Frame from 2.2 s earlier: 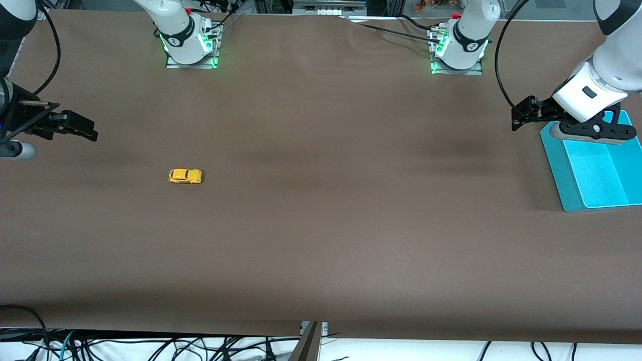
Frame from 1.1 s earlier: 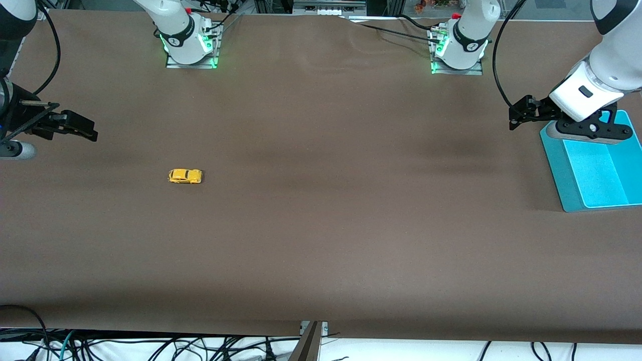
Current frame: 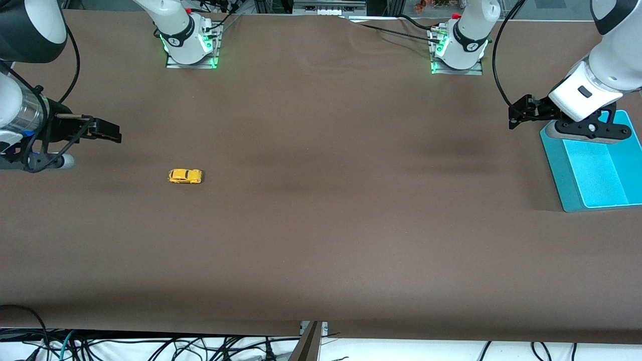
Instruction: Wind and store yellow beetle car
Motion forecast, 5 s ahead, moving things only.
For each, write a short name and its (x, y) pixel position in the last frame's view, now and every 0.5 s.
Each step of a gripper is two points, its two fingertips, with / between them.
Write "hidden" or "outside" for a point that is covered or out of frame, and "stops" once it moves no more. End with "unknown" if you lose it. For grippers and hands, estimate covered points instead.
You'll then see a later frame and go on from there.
yellow toy beetle car: (186, 176) (186, 176) (186, 176) (186, 176) (186, 176) (186, 176) (186, 177) (187, 179) (183, 180) (157, 180) (138, 180)
robot's right gripper: (80, 139)/(118, 139) (90, 143)/(127, 134) (117, 181)/(142, 157) (147, 192)/(161, 165) (165, 191)/(173, 165) (172, 188)/(177, 164) (174, 188)/(178, 167) (179, 185)/(181, 173) (179, 185)/(180, 174) (140, 185)/(141, 174) (127, 186)/(129, 174)

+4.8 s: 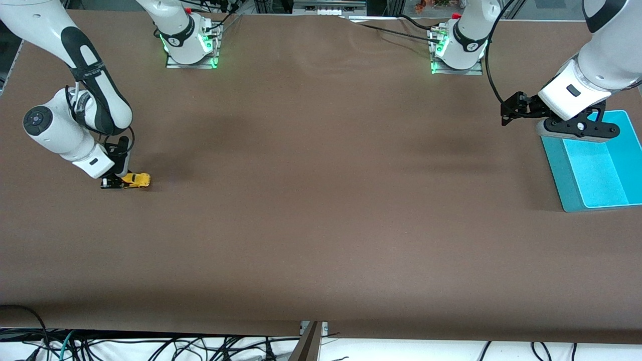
yellow toy beetle car: (134, 180) (155, 179) (262, 178) (401, 176) (498, 173) (532, 173) stops
robot's left gripper: (505, 122)/(544, 126) (505, 121)/(544, 125) (504, 121)/(543, 125) (504, 121)/(543, 125) (503, 120)/(542, 124) (501, 120)/(539, 127) (520, 125)/(551, 143) (542, 140)/(566, 164) (543, 156)/(558, 181) (530, 159)/(542, 183) (531, 162)/(541, 185)
robot's right gripper: (126, 185)/(128, 174) (130, 189)/(133, 169) (126, 194)/(130, 171) (109, 201)/(120, 174) (98, 195)/(119, 171) (111, 178)/(140, 165) (81, 153)/(118, 143) (50, 134)/(94, 125) (47, 121)/(90, 119) stops

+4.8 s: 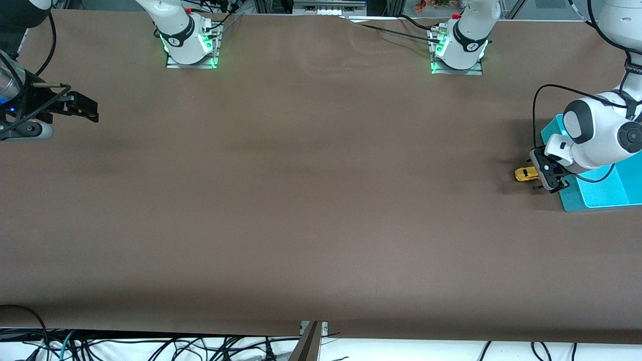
yellow toy beetle car: (532, 173) (532, 173) (538, 167) (566, 147) (592, 137) (584, 140) (580, 142) (580, 142) (580, 142) hidden hidden
robot's left gripper: (532, 162)/(543, 186) (531, 167)/(537, 182) (535, 162)/(539, 175) (570, 140)/(573, 154) (598, 130)/(601, 142) (580, 136)/(582, 147) (606, 124)/(611, 150) (627, 114)/(638, 145) (572, 129)/(599, 155) (530, 134)/(563, 156) (520, 136)/(560, 143)
robot's right gripper: (53, 120)/(95, 118) (46, 120)/(87, 120) (41, 119)/(80, 119) (44, 120)/(83, 120) stops

